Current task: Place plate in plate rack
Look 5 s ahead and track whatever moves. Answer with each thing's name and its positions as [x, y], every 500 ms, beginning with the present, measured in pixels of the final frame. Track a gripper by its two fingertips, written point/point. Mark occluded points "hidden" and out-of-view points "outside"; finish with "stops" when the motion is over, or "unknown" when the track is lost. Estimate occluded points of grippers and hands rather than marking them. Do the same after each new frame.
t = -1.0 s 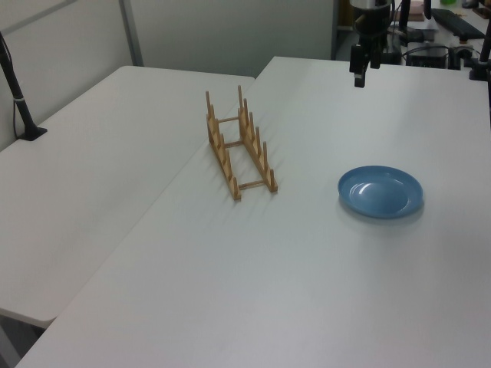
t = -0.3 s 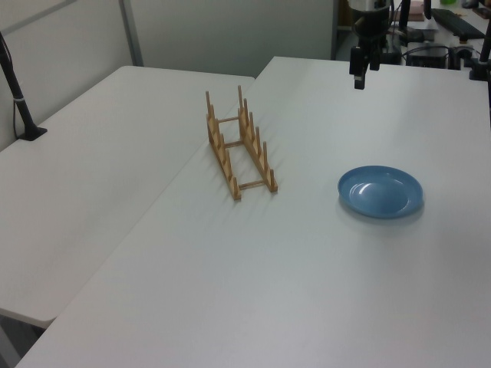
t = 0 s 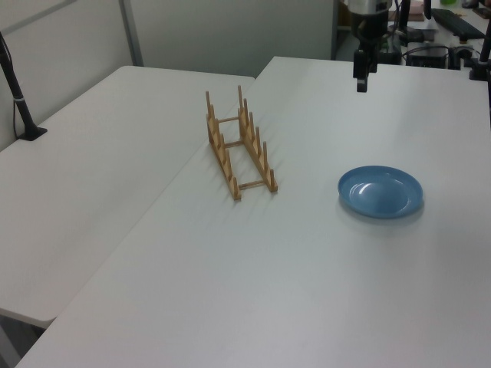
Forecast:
blue plate: [381, 192] [381, 192] [381, 192] [380, 192] [373, 186] [337, 157] [294, 119] [258, 77] [239, 72] [234, 98] [233, 100]
gripper: [372, 73]/[362, 91] [365, 105]/[372, 121] [365, 151]/[375, 165] [370, 169]/[373, 174] [363, 165]/[364, 167] [330, 127]/[331, 128] [305, 92]/[305, 93] [285, 52]/[284, 53] [271, 48]/[270, 49] [264, 76]/[263, 77] [262, 79]/[261, 80]

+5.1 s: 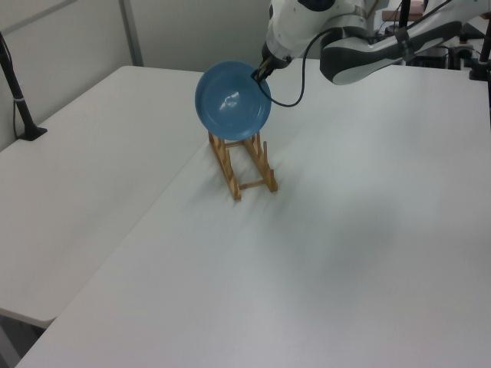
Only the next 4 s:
blue plate: [233, 100] [231, 92] [232, 91] [234, 104] [236, 119] stops
gripper: [262, 78]/[261, 79] [260, 70]/[259, 71] [261, 68]/[260, 69] [261, 77]/[259, 79] [268, 74]/[251, 96] [282, 78]/[260, 96] [324, 81]/[311, 100] [381, 64]/[372, 81] [386, 58]/[376, 74]

